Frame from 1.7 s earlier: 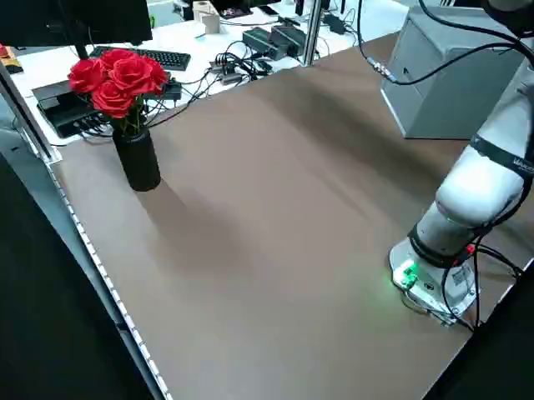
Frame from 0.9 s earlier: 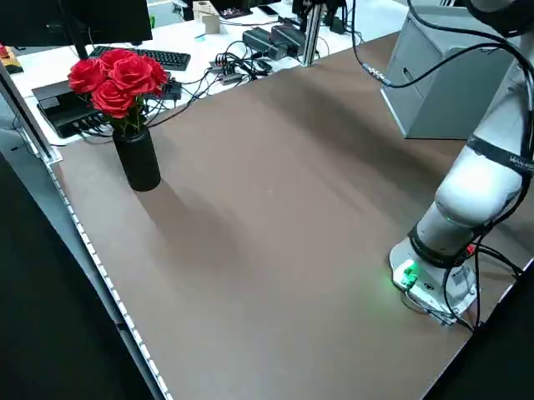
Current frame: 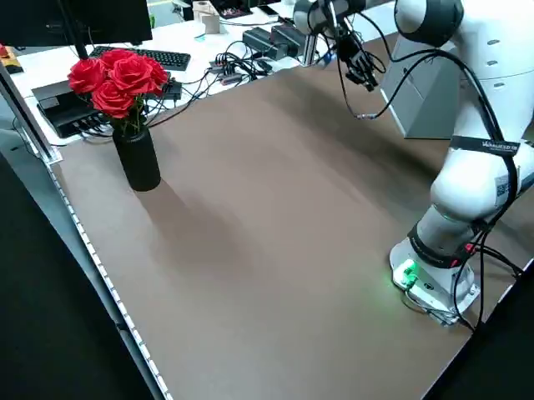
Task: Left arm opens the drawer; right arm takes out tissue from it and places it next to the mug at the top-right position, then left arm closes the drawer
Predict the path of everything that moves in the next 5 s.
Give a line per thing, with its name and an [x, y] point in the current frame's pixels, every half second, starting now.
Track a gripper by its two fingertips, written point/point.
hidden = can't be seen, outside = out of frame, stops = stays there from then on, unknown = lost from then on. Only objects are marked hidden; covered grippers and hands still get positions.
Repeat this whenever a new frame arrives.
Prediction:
left gripper: [372, 88]/[357, 65] [384, 86]/[368, 61] [396, 84]/[379, 57] [403, 80]/[387, 54] [408, 74]/[393, 50] [413, 69]/[399, 47] [415, 64]/[404, 46] [418, 58]/[410, 46] [419, 54]/[413, 45] stops

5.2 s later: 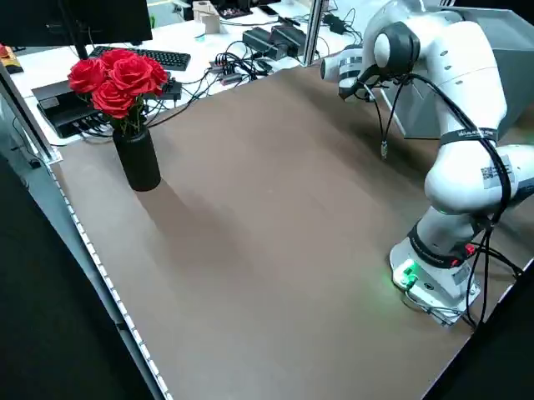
gray drawer with wooden interior: [441, 55] [441, 55] [437, 56] [431, 57] [426, 57] [415, 59] [404, 60] [397, 61] stops
left gripper: [418, 51]/[416, 47] [418, 51]/[416, 48] [413, 53]/[411, 49] [406, 54]/[404, 50] [399, 55]/[396, 52] [387, 57]/[384, 53] [375, 58]/[373, 55] [367, 62]/[363, 56] [365, 71]/[357, 55] [363, 79]/[352, 54] [353, 77]/[341, 49]

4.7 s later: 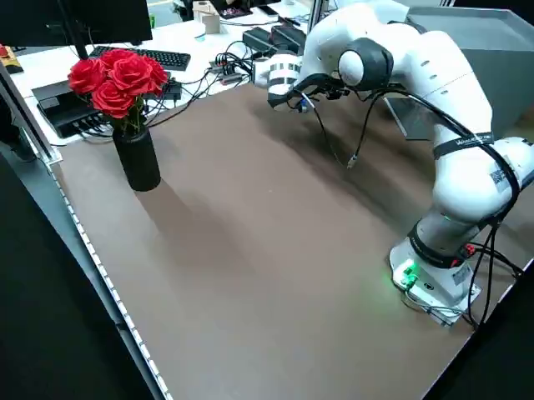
left gripper: [362, 83]/[350, 53] [345, 72]/[333, 46] [328, 61]/[315, 39] [312, 50]/[300, 32] outside outside outside outside outside outside outside
right gripper: outside outside outside [384, 31]/[405, 28] [382, 42]/[401, 38] [382, 47]/[397, 42] [382, 47]/[392, 41] outside outside outside outside

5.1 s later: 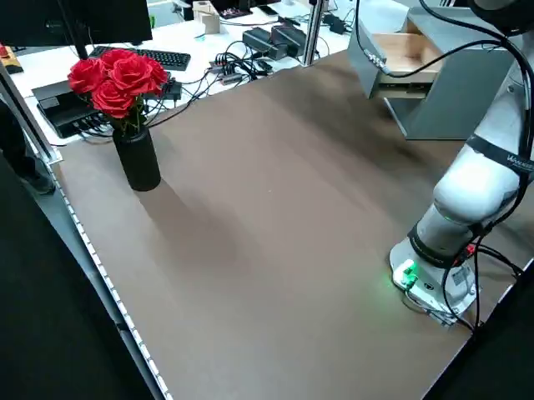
gray drawer with wooden interior: [395, 61] [395, 61] [395, 61] [395, 61] [395, 61] [395, 61] [395, 61] [396, 61] [409, 60] [437, 57] [443, 55]
left gripper: outside outside outside [322, 7]/[317, 5] [326, 16]/[321, 13] [330, 24]/[325, 22] [346, 42]/[342, 39] [362, 57]/[359, 54] [378, 53]/[375, 50] [411, 51]/[408, 48] [421, 52]/[418, 49]

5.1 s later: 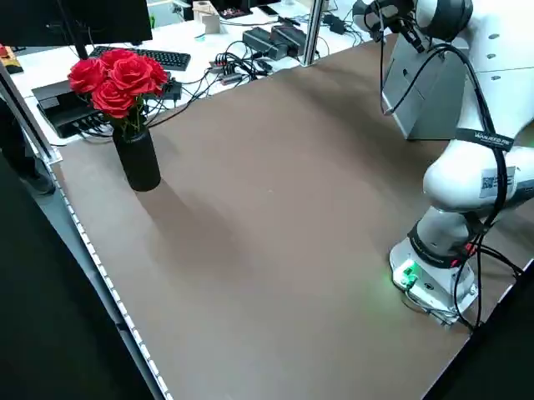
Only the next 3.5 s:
left gripper: [422, 52]/[419, 49] [421, 51]/[418, 49] [420, 51]/[417, 49] [408, 44]/[405, 41] [374, 22]/[370, 19] [338, 13]/[333, 12] outside outside

